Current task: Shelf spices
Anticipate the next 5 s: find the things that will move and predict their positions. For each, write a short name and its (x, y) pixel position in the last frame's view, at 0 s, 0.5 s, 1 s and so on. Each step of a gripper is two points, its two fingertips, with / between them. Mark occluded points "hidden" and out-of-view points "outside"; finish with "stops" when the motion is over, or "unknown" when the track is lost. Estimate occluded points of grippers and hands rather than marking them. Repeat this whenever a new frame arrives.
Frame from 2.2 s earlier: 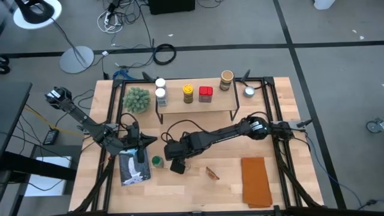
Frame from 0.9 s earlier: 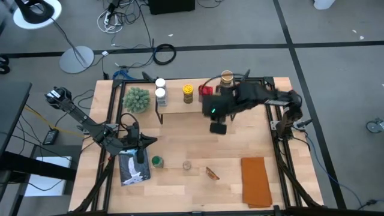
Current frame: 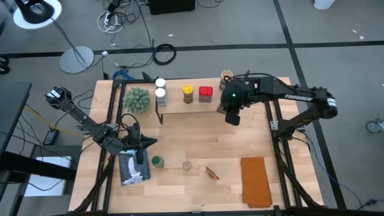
dark green spice tin: (223, 108) (215, 106) (210, 98) (207, 101) (207, 100) stops
robot's right gripper: (224, 110)/(224, 105) (215, 108)/(215, 104) (212, 101)/(212, 96) (208, 104)/(208, 99) (208, 103)/(208, 98) (208, 103)/(208, 97) (208, 101)/(209, 94) (210, 99)/(211, 89) (214, 104)/(217, 94) (215, 112)/(219, 103) (192, 99)/(196, 91)

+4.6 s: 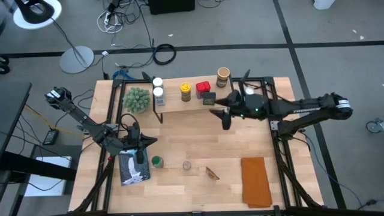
robot's right gripper: (209, 109)/(213, 101) (191, 97)/(196, 90) (195, 92)/(202, 88) (198, 91)/(204, 86) (199, 89)/(205, 82) (200, 87)/(203, 77) (198, 86)/(202, 76) (198, 88)/(201, 78) (198, 88)/(202, 78) (197, 85)/(201, 76) (201, 92)/(204, 82)

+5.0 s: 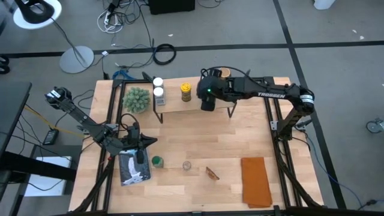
robot's right gripper: (201, 92)/(204, 82) (202, 88)/(205, 79) (200, 87)/(203, 77) (208, 90)/(213, 80) (230, 117)/(236, 108) (218, 133)/(223, 125) (220, 159)/(220, 151) (231, 164)/(231, 159) (232, 172)/(232, 168) (220, 185)/(221, 178) (212, 177)/(212, 169)

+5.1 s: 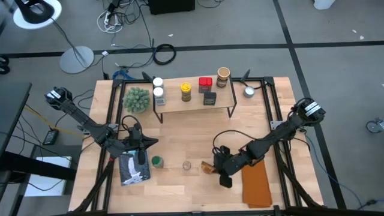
orange spice packet: (208, 168) (214, 141) (220, 114) (225, 92) stops
robot's left gripper: (158, 141)/(158, 141) (158, 140)/(158, 140) (158, 139)/(158, 139) (158, 138)/(158, 138) (158, 138)/(158, 138) (158, 138)/(158, 138) (158, 139)/(158, 139) (158, 138)/(159, 139) (158, 136)/(159, 143) (154, 152)/(154, 159) (150, 159)/(151, 167)
robot's right gripper: (212, 172)/(212, 168) (221, 135)/(221, 135) (233, 99)/(233, 99) (227, 90)/(227, 90) (227, 91)/(228, 90) (230, 89)/(232, 86) (243, 104)/(244, 102) (231, 136)/(231, 133) (225, 139)/(225, 137) stops

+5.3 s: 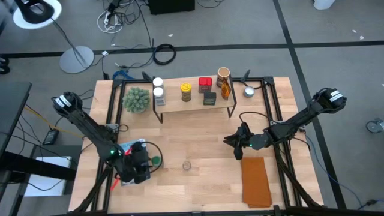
green-lidded spice jar: (158, 162) (170, 155) (180, 149) (181, 149) (179, 147) (178, 145) (179, 143) stops
robot's left gripper: (152, 160)/(153, 167) (164, 153)/(165, 160) (172, 148)/(173, 154) (171, 146)/(172, 152) (172, 141)/(173, 147) (172, 142)/(174, 148) (174, 143)/(175, 149) (173, 147)/(173, 153) (173, 144)/(174, 150) (173, 140)/(177, 150) (174, 141)/(177, 152)
robot's right gripper: (224, 141)/(224, 139) (224, 141)/(224, 138) (224, 141)/(224, 138) (211, 148)/(211, 147) (187, 156)/(187, 156) (186, 141)/(186, 141) (184, 141)/(184, 141) (188, 143)/(188, 143) (191, 145)/(191, 145) (197, 146)/(197, 146) (208, 145)/(208, 145)

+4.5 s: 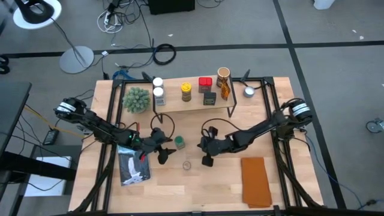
green-lidded spice jar: (179, 142) (179, 142) (179, 142) (179, 142) hidden hidden hidden hidden (158, 136) hidden (157, 131)
robot's left gripper: (173, 140)/(177, 150) (174, 141)/(177, 152) (175, 133)/(178, 144) (177, 133)/(179, 143) (181, 131)/(183, 140) (184, 130)/(186, 141) (186, 128)/(189, 142) (177, 130)/(184, 142) (178, 134)/(183, 147) (176, 128)/(182, 143) (168, 135)/(175, 149)
robot's right gripper: (197, 146)/(197, 146) (208, 145)/(208, 145) (214, 147)/(214, 147) stops

